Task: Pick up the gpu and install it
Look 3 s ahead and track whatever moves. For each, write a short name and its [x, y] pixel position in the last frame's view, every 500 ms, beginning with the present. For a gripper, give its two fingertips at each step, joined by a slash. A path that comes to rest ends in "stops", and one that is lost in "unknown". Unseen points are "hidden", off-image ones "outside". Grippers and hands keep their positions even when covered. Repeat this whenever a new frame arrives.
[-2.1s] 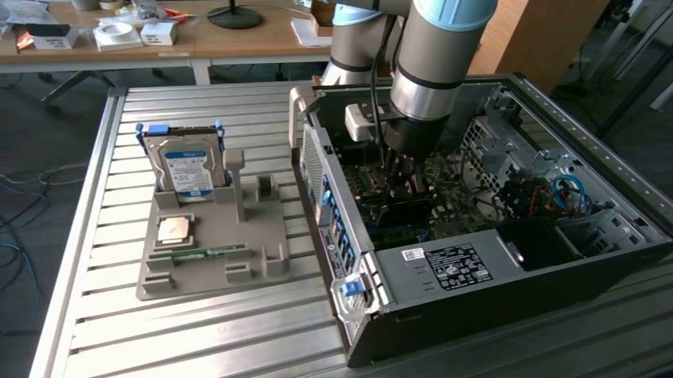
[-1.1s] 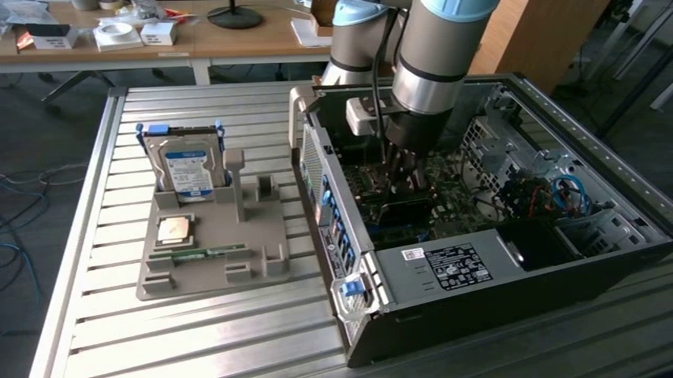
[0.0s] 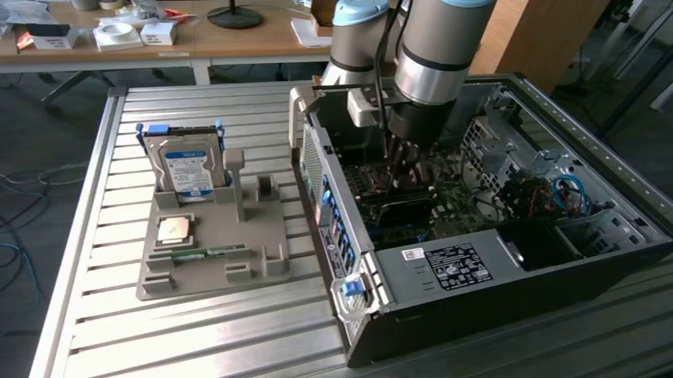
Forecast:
gripper: [393, 192]/[393, 192] [394, 189]/[394, 189] [395, 186]/[395, 186] [396, 182]/[396, 183] [397, 179]/[397, 179] stops

